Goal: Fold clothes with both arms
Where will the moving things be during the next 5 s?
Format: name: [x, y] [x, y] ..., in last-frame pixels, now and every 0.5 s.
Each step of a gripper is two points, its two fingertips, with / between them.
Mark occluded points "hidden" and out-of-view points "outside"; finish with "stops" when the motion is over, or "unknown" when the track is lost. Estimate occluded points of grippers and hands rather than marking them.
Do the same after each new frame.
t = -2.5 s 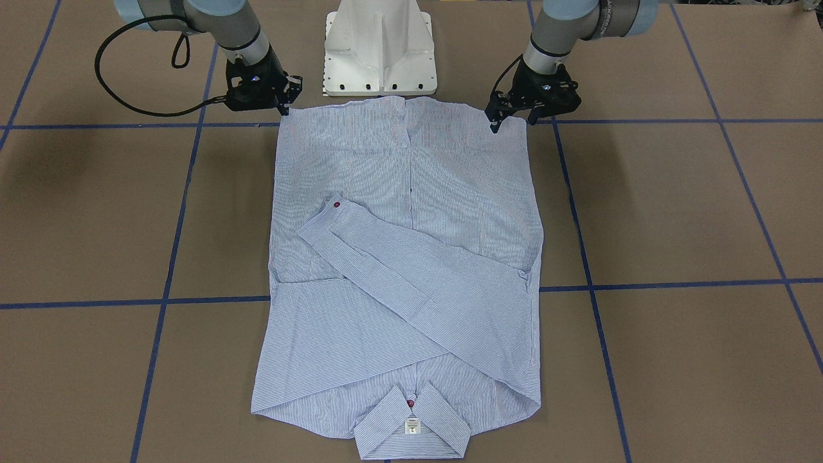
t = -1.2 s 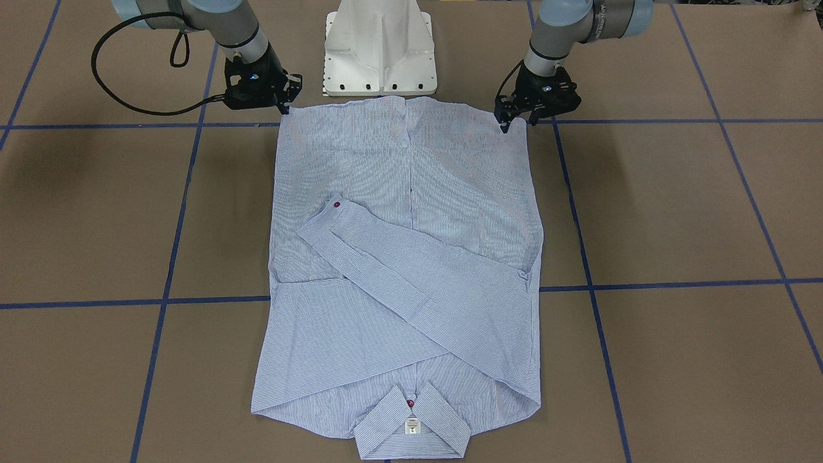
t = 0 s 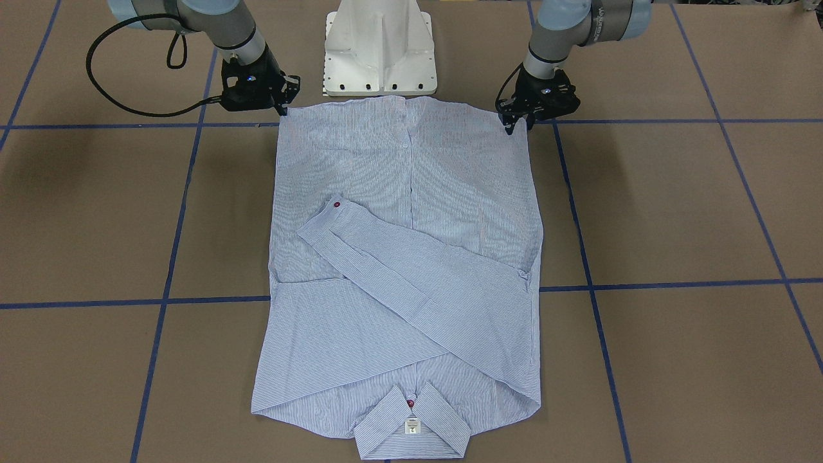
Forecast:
blue striped shirt: [404, 273] [404, 273] [404, 272] [403, 272] [403, 272] [402, 266] [400, 257] [399, 248] [399, 249] [400, 256] [401, 266]
robot's left gripper: [525, 129]/[507, 134] [523, 127]/[506, 131] [522, 126]/[507, 129] [517, 125]/[510, 127] [513, 119]/[513, 119] [504, 101]/[503, 101] [486, 71]/[486, 71] [488, 74]/[487, 74] [494, 107]/[494, 107] [507, 129]/[507, 129] [520, 141]/[520, 141]
robot's right gripper: [284, 115]/[284, 115] [283, 116]/[283, 116] [282, 116]/[282, 116] [282, 116]/[282, 116] [281, 116]/[280, 116] [278, 105]/[278, 105] [275, 82]/[275, 82] [266, 93]/[266, 93] [266, 132]/[265, 132] [269, 153]/[268, 153] [254, 170]/[254, 170]

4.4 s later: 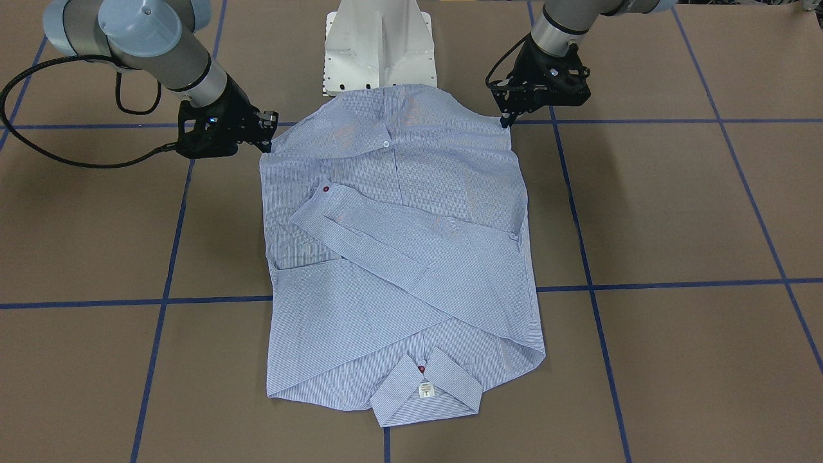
blue striped shirt: [400, 255] [401, 264] [402, 274] [403, 284] [403, 293] [402, 298] [402, 302] [401, 306] stops
robot's left gripper: [504, 127]/[504, 127] [518, 139]/[517, 139] [534, 153]/[533, 153] [535, 178]/[535, 178] [544, 213]/[543, 213] [571, 236]/[571, 236] [565, 260]/[565, 260] [557, 275]/[556, 275] [569, 290]/[569, 290] [575, 302]/[574, 302] [565, 310]/[565, 310]
robot's right gripper: [269, 151]/[268, 151] [258, 166]/[258, 166] [246, 184]/[246, 184] [247, 205]/[247, 205] [246, 234]/[246, 234] [232, 252]/[232, 252] [242, 282]/[242, 282] [250, 305]/[249, 305] [239, 319]/[238, 319] [239, 328]/[239, 328] [240, 333]/[240, 333]

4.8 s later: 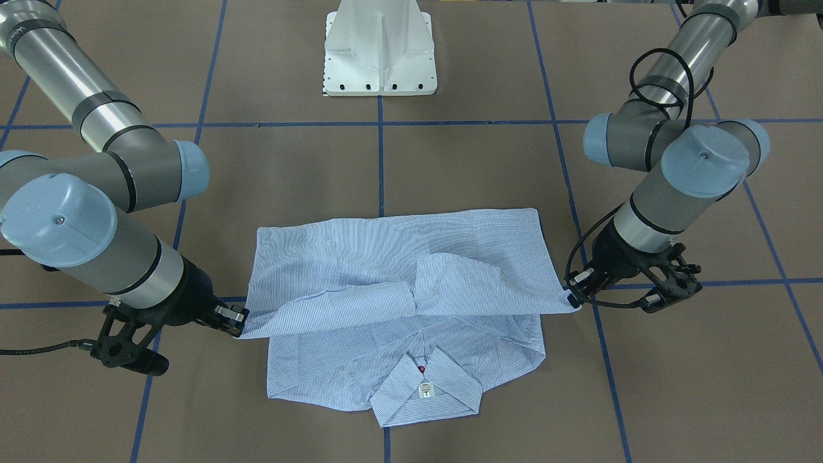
robot's left gripper: [569, 307]/[569, 307] [564, 315]/[563, 315] [574, 323]/[574, 323] [584, 331]/[584, 331] [584, 337]/[583, 338] [578, 338]/[578, 338] [590, 331]/[571, 342] [600, 318]/[565, 337] [600, 312]/[564, 330] [597, 308]/[562, 327] [595, 306]/[560, 325]
robot's right gripper: [240, 333]/[239, 333] [243, 336]/[243, 336] [247, 341]/[246, 341] [246, 345]/[246, 345] [248, 348]/[248, 347] [254, 347]/[254, 347] [262, 352]/[235, 345] [265, 324]/[218, 313] [274, 273]/[230, 267] [281, 248]/[239, 244] [283, 245]/[246, 242]

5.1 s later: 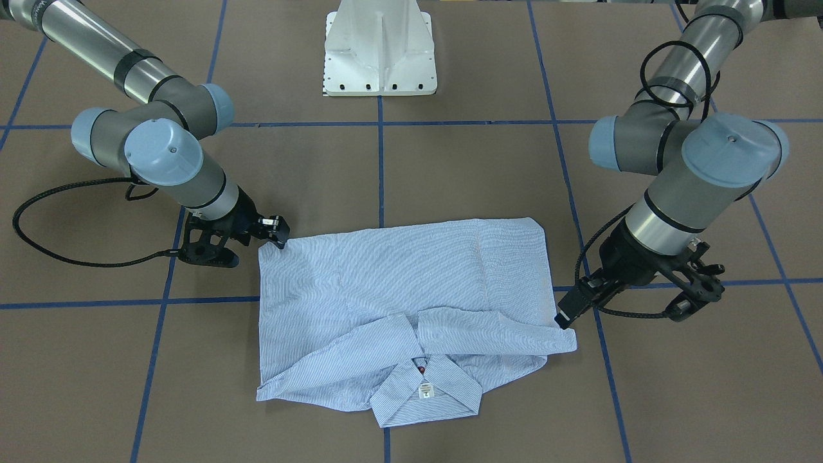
blue striped shirt: [404, 316] [404, 316] [381, 300] [344, 274] [321, 240] [303, 203] [285, 166] stops
robot's left gripper: [595, 306]/[560, 325] [597, 304]/[562, 323] [597, 303]/[563, 322] [596, 297]/[560, 316] [589, 287]/[553, 304] [583, 277]/[547, 292] [541, 250]/[503, 259] [458, 183]/[423, 190] [424, 178]/[393, 188] [424, 185]/[398, 195] [424, 185]/[400, 194]
robot's right gripper: [283, 246]/[249, 243] [281, 250]/[258, 249] [267, 248]/[267, 248] [230, 198]/[230, 198] [203, 98]/[202, 98] [233, 30]/[233, 30] [252, 41]/[239, 38] [264, 99]/[229, 93] [268, 124]/[229, 123] stops

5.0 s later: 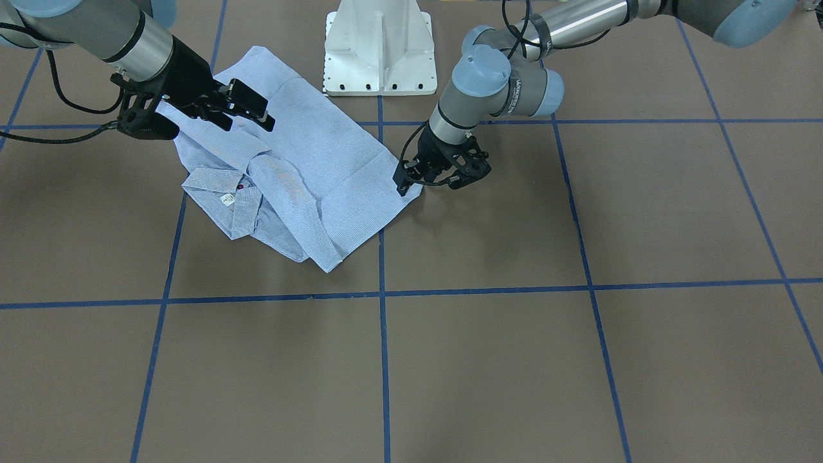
blue striped shirt: [284, 163] [284, 163] [287, 165] [291, 167] [313, 194] [337, 221] [348, 241] [356, 259] [364, 277] stops
robot's left gripper: [424, 185]/[400, 194] [417, 188]/[403, 193] [407, 188]/[407, 188] [415, 194]/[415, 194] [439, 233]/[439, 233] [447, 292]/[447, 292] [446, 344]/[445, 344] [444, 378]/[444, 379] [448, 385]/[448, 385] [448, 386]/[447, 387] [461, 369]/[431, 382]
robot's right gripper: [272, 128]/[233, 128] [272, 128]/[232, 128] [270, 129]/[231, 129] [270, 131]/[230, 131] [270, 135]/[230, 134] [270, 138]/[231, 137] [272, 142]/[232, 142] [277, 147]/[237, 147] [281, 150]/[240, 150] [282, 151]/[242, 152] [295, 164]/[252, 169]

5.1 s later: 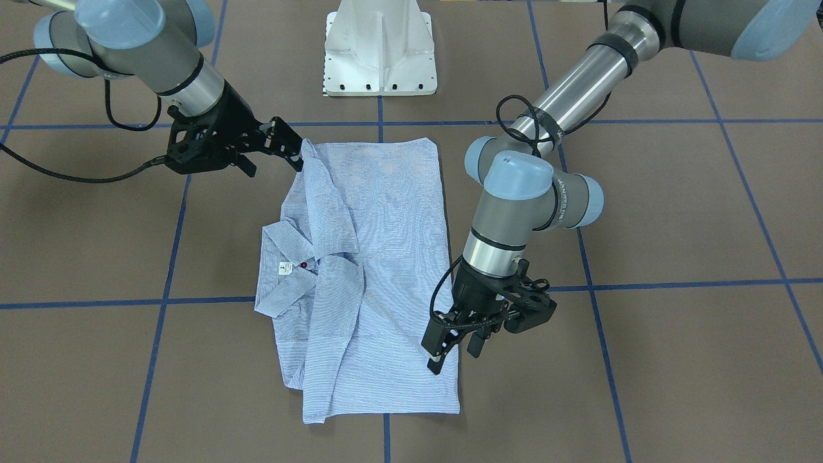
robot's left gripper: [469, 359]/[434, 373] [511, 310]/[476, 318] [518, 301]/[483, 308] [517, 299]/[483, 305] [513, 296]/[479, 302] [509, 292]/[475, 298] [506, 290]/[472, 296] [502, 287]/[468, 293] [497, 283]/[463, 288] [493, 279]/[459, 282] [489, 274]/[455, 276]
robot's right gripper: [301, 170]/[257, 175] [328, 203]/[280, 210] [354, 242]/[305, 250] [363, 259]/[316, 266] [356, 262]/[310, 269] [338, 265]/[293, 272] [306, 264]/[258, 272] [280, 261]/[232, 270] [274, 260]/[224, 270] [290, 266]/[241, 278] [312, 290]/[264, 305]

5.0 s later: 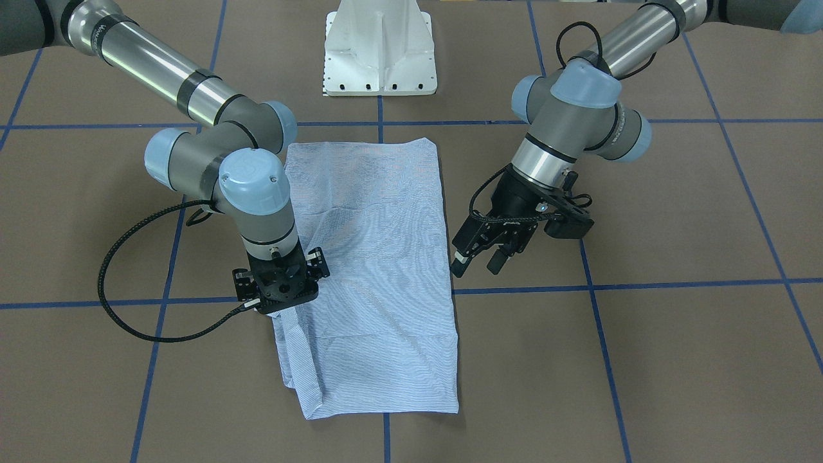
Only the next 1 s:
robot's right gripper: [311, 289]/[264, 304] [306, 299]/[258, 314] [291, 309]/[242, 325]

